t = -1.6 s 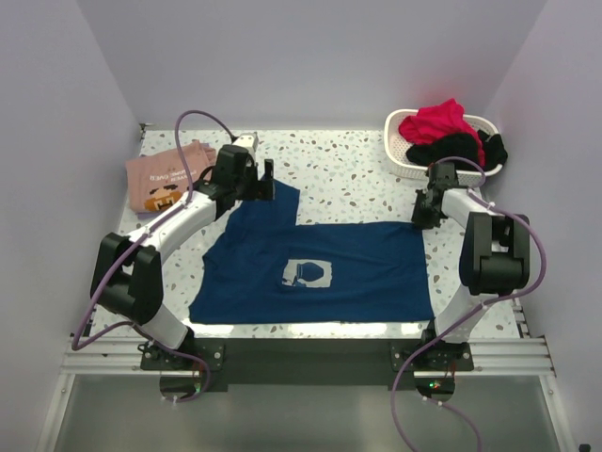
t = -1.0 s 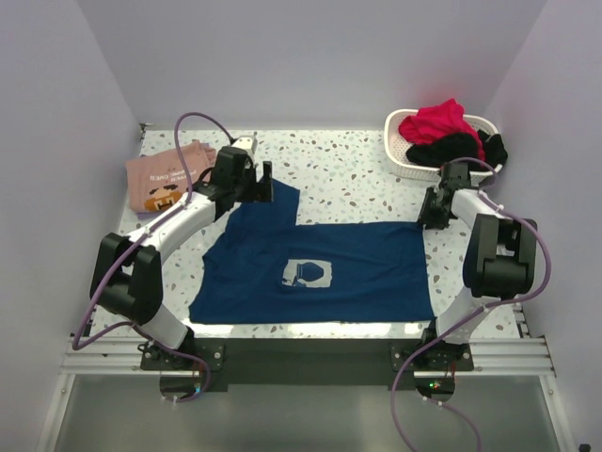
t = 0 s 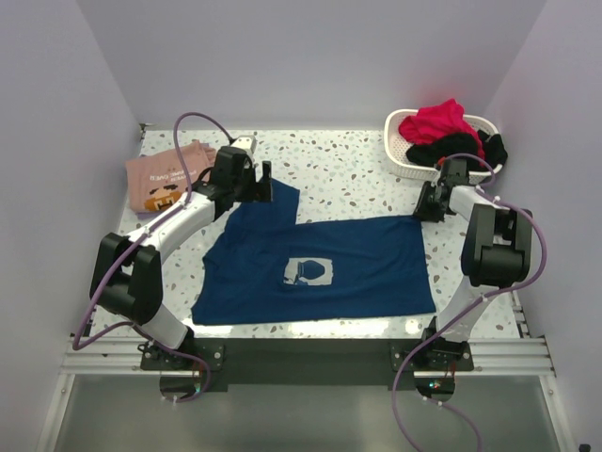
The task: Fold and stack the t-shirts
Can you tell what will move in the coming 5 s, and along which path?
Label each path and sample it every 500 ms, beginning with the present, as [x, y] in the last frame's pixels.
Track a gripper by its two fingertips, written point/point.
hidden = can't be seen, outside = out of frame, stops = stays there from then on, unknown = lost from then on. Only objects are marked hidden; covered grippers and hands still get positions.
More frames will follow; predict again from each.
dark blue t-shirt: [309, 262] [309, 262] [309, 262] [309, 262] [309, 262] [309, 262] [309, 262] [309, 264] [311, 270] [312, 276] [312, 278]
robot's left gripper: [241, 190]/[271, 191] [243, 192]/[273, 194] [251, 191]/[280, 191] [259, 170]/[282, 170] [258, 173]/[276, 172] [261, 174]/[268, 173] [263, 175]/[263, 175] [246, 176]/[246, 176] [226, 208]/[226, 208] [214, 225]/[214, 225] [205, 236]/[205, 236]
robot's right gripper: [413, 216]/[419, 219] [415, 217]/[417, 217] [415, 214]/[415, 214] [412, 215]/[412, 215] [408, 215]/[408, 215] [406, 217]/[406, 217] [408, 217]/[408, 217] [417, 218]/[417, 218] [422, 230]/[422, 230] [424, 238]/[424, 238] [425, 246]/[425, 246]

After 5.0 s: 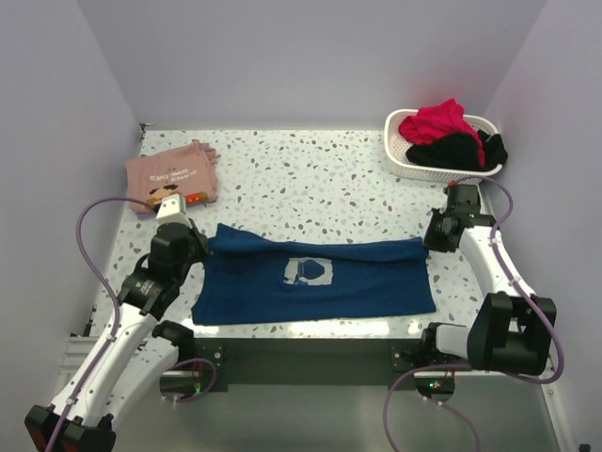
dark blue t-shirt: [312, 278] [312, 279] [312, 281] [312, 281] [314, 269] [317, 254] [318, 248] stops
robot's left gripper: [205, 237]/[205, 237] [199, 242]/[203, 241] [186, 236]/[214, 224] [229, 235]/[255, 229] [238, 246]/[264, 240] [251, 218]/[275, 212] [253, 208]/[275, 205] [254, 213]/[271, 211] [264, 217]/[264, 217] [276, 232]/[276, 232] [280, 252]/[280, 252]
robot's right gripper: [425, 246]/[425, 246] [428, 250]/[428, 250] [428, 234]/[443, 239] [406, 240]/[412, 243] [397, 239]/[403, 242] [397, 218]/[403, 221] [401, 211]/[408, 214] [407, 203]/[415, 207] [408, 208]/[416, 212] [408, 214]/[416, 217] [407, 221]/[415, 225]

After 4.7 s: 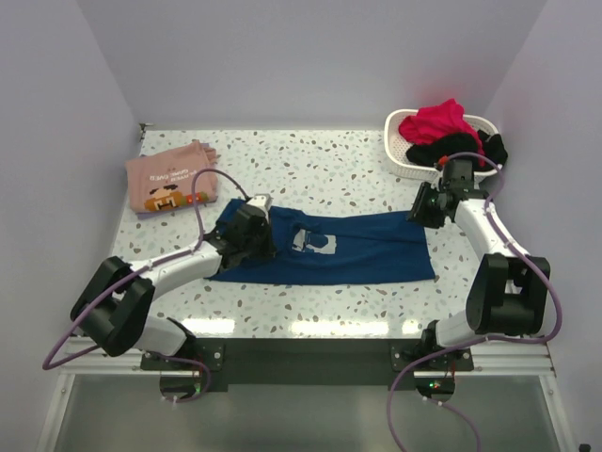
robot's left gripper: [275, 249]/[275, 249] [278, 256]/[296, 258] [265, 220]/[294, 221] [255, 222]/[282, 220] [247, 227]/[274, 223] [243, 229]/[269, 226] [237, 228]/[266, 227] [227, 253]/[250, 251] [231, 263]/[247, 261] [239, 261]/[240, 261] [237, 253]/[237, 253]
robot's right gripper: [407, 219]/[416, 222] [408, 223]/[416, 226] [414, 228]/[425, 232] [417, 232]/[428, 236] [422, 237]/[422, 237] [427, 237]/[428, 237] [424, 230]/[435, 235] [421, 230]/[432, 234] [420, 231]/[431, 235] [420, 232]/[431, 236] [425, 237]/[425, 237]

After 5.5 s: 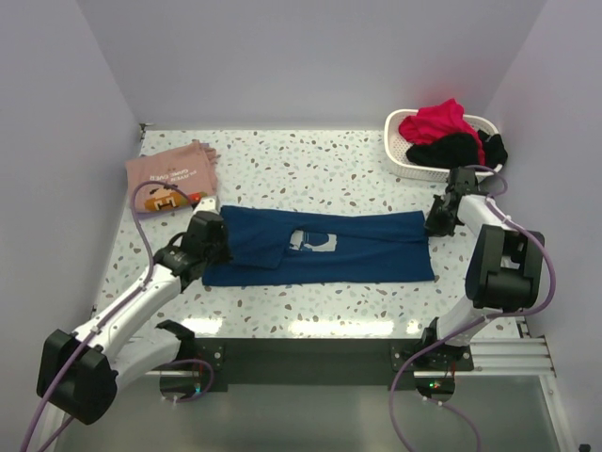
dark blue t-shirt: [318, 248] [318, 249] [318, 249] [318, 250] [320, 248] [322, 244] [325, 240] [328, 235] stops
robot's left gripper: [228, 250]/[228, 250] [222, 247]/[222, 247] [218, 247]/[218, 247] [220, 256]/[221, 256] [217, 250]/[242, 246] [246, 234]/[268, 231] [255, 226]/[275, 223] [261, 208]/[288, 209] [267, 231]/[282, 237] [266, 245]/[280, 250] [272, 252]/[281, 256]
robot's right gripper: [427, 234]/[427, 234] [431, 232]/[431, 232] [434, 233]/[434, 233] [433, 239]/[437, 241] [424, 236]/[437, 241] [393, 230]/[405, 234] [393, 228]/[404, 232] [404, 227]/[416, 232] stops

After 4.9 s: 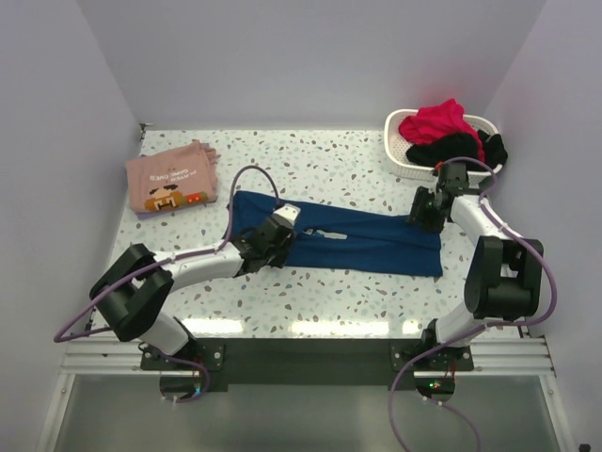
robot's left gripper: [271, 249]/[283, 255] [276, 255]/[276, 255] [267, 235]/[269, 235] [253, 212]/[262, 213] [282, 246]/[292, 250] [272, 252]/[289, 257] [276, 251]/[276, 251] [279, 254]/[282, 255] [258, 243]/[278, 251] [255, 227]/[276, 227] [262, 206]/[282, 204]

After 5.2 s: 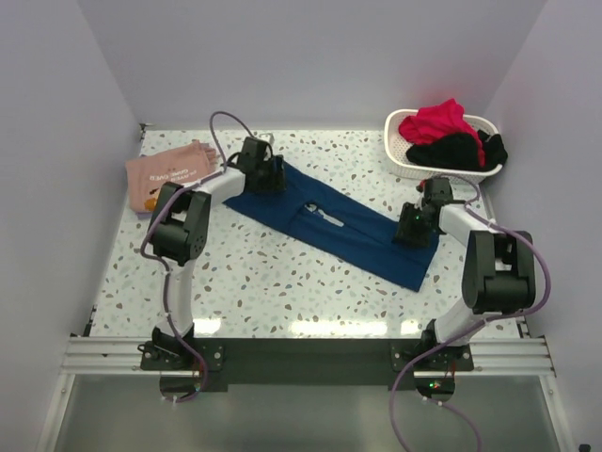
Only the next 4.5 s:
dark blue t-shirt: [330, 221] [326, 224] [328, 224] [327, 224] [319, 223] [305, 224] [298, 225] stops
robot's left gripper: [266, 188]/[285, 187] [267, 168]/[288, 168] [258, 179]/[281, 178] [268, 185]/[289, 183] [272, 171]/[293, 169] [273, 162]/[294, 162] [262, 147]/[287, 147] [253, 232]/[281, 235] [244, 263]/[271, 263] [250, 297]/[274, 297]
robot's right gripper: [393, 240]/[405, 245] [374, 265]/[387, 269] [375, 255]/[389, 258] [367, 269]/[380, 270] [340, 281]/[353, 280] [302, 295]/[315, 291] [299, 281]/[317, 275] [333, 295]/[351, 291] [332, 304]/[346, 302] [334, 310]/[340, 309]

